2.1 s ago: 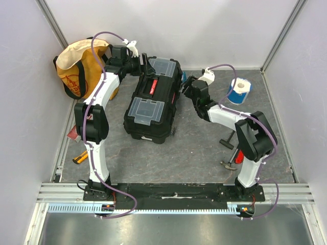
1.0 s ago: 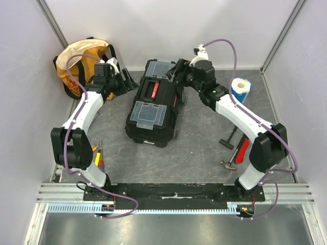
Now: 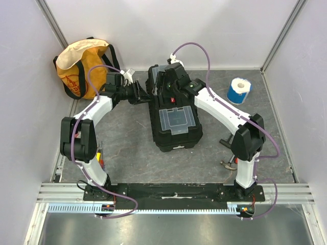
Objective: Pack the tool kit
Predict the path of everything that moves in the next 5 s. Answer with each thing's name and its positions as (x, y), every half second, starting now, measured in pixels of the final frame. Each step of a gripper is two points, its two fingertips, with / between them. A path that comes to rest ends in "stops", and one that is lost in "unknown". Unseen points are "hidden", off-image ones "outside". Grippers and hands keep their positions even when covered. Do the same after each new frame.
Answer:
black toolbox: (174, 108) (173, 106) (170, 104) (167, 103) (167, 104) (167, 104) (167, 104) (167, 104) (159, 101) (150, 97) (147, 96)
robot's left gripper: (149, 100)/(152, 99) (151, 93)/(154, 92) (147, 86)/(152, 84) (148, 69)/(155, 66) (156, 84)/(164, 80) (158, 87)/(166, 83) (158, 89)/(167, 84) (157, 91)/(161, 89) (155, 86)/(158, 84) (142, 76)/(146, 74) (134, 73)/(137, 72)
robot's right gripper: (154, 91)/(166, 93) (153, 90)/(164, 91) (159, 79)/(164, 84) (161, 78)/(162, 84) (161, 78)/(163, 84) (161, 79)/(167, 83) (160, 84)/(164, 87) (170, 86)/(176, 88) (188, 86)/(197, 88) (183, 94)/(195, 96) (172, 106)/(181, 107)

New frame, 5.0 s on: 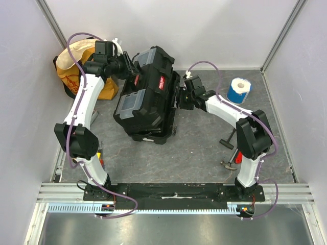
black toolbox: (147, 96) (141, 94) (146, 92) (159, 91) (161, 91) (168, 91) stops
black mallet: (232, 133) (232, 133) (232, 133) (232, 133) (232, 133) (232, 133) (232, 133) (232, 133) (232, 133) (232, 133) (231, 126)
robot's left gripper: (135, 73)/(138, 72) (126, 74)/(129, 72) (125, 74)/(127, 72) (125, 75)/(127, 73) (123, 84)/(123, 82) (119, 88)/(121, 82) (123, 91)/(128, 86) (117, 91)/(124, 85) (112, 80)/(119, 75) (113, 82)/(120, 77) (113, 83)/(120, 78)
robot's right gripper: (172, 106)/(181, 107) (165, 102)/(175, 103) (160, 101)/(166, 102) (185, 97)/(189, 98) (196, 99)/(200, 100) (210, 98)/(214, 99) (210, 97)/(214, 99) (214, 91)/(225, 96) (238, 109)/(244, 113) (231, 130)/(236, 134) (233, 131)/(233, 131)

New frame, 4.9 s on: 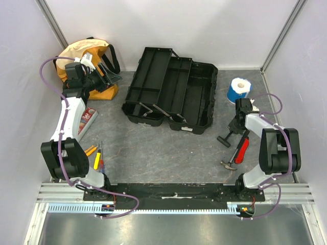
black mallet: (230, 132) (232, 88) (207, 91) (191, 96) (186, 97) stops
claw hammer: (236, 151) (236, 151) (236, 151) (236, 151) (236, 151) (236, 151) (236, 151) (236, 151) (233, 148) (234, 129) (229, 92)
robot's left gripper: (113, 83)/(120, 78) (113, 83)/(120, 78) (114, 83)/(121, 78) (114, 83)/(121, 78) (115, 83)/(122, 78) (116, 83)/(123, 78) (117, 84)/(124, 79) (118, 85)/(124, 80) stops
robot's right gripper: (233, 131)/(233, 131) (239, 86)/(239, 86) (201, 92)/(201, 92) (186, 96)/(186, 96) (189, 91)/(193, 93) (226, 95)/(234, 100) (231, 138)/(234, 140) (232, 145)/(239, 150) (232, 150)/(234, 151) (236, 134)/(236, 134) (233, 96)/(233, 96)

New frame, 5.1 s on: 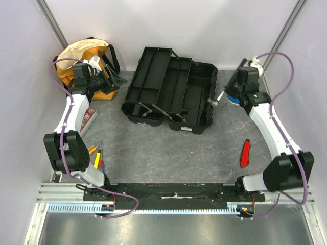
claw hammer: (227, 83) (195, 95) (192, 94) stops
red utility knife: (245, 153) (245, 153) hidden hidden (245, 153) (245, 153) (244, 153) (236, 150) (233, 136) (236, 109) (194, 92)
robot's right gripper: (227, 88)/(227, 88) (198, 94)/(198, 94) (194, 95)/(194, 95) (193, 90)/(199, 91) (231, 86)/(241, 93) (249, 124)/(261, 137) (240, 141)/(251, 154) (238, 144)/(243, 150) (232, 141)/(235, 143) (240, 100)/(243, 103) (189, 67)/(193, 68)

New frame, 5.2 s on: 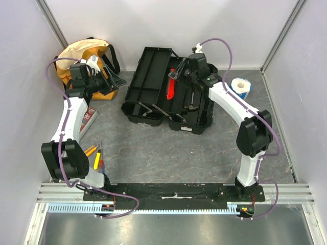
red utility knife: (171, 84) (167, 88) (165, 90) (162, 90) stops
orange-yellow box cutter: (85, 155) (85, 155) (85, 155) (85, 155) (85, 155) (85, 155) (85, 154) (84, 149) (98, 114) (135, 77) (169, 78)
robot's left gripper: (118, 86)/(125, 82) (118, 89)/(125, 84) (117, 90)/(124, 85) (109, 101)/(118, 95) (89, 137)/(97, 126) (83, 158)/(84, 144) (85, 162)/(84, 151) (84, 153)/(84, 152) (84, 118)/(85, 116) (142, 64)/(144, 63) (168, 77)/(171, 77)
robot's right gripper: (173, 75)/(176, 76) (169, 80)/(172, 82) (166, 82)/(171, 86) (173, 82)/(176, 84) (207, 74)/(214, 80) (221, 86)/(229, 93) (224, 85)/(231, 91) (225, 83)/(231, 89) (225, 82)/(232, 88) (227, 84)/(233, 90) (228, 85)/(234, 91)

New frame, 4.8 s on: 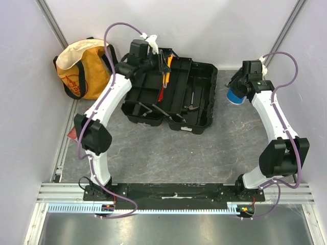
orange-yellow box cutter: (167, 71) (171, 86) (170, 91) (167, 93) (166, 96) stops
yellow-handled screwdriver: hidden (98, 158) (98, 158) (98, 158) hidden (98, 158) (98, 158) (99, 159) (104, 158) (114, 154) (116, 154)
blue and red screwdriver: hidden hidden hidden hidden hidden (102, 161) (102, 161) (102, 161) (106, 161) (170, 148) (187, 154)
robot's left gripper: (165, 69)/(168, 69) (168, 83)/(172, 84) (168, 88)/(171, 89) (166, 89)/(175, 90) (150, 74)/(160, 74) (93, 120)/(104, 113) (90, 149)/(103, 139) (98, 153)/(108, 144) (105, 150)/(109, 147) (110, 147)/(110, 147) (111, 147)/(115, 145)
robot's right gripper: (228, 85)/(234, 91) (227, 86)/(234, 93) (227, 87)/(233, 93) (226, 88)/(233, 94) (225, 87)/(232, 93) (224, 89)/(232, 95) (223, 90)/(233, 99) stops

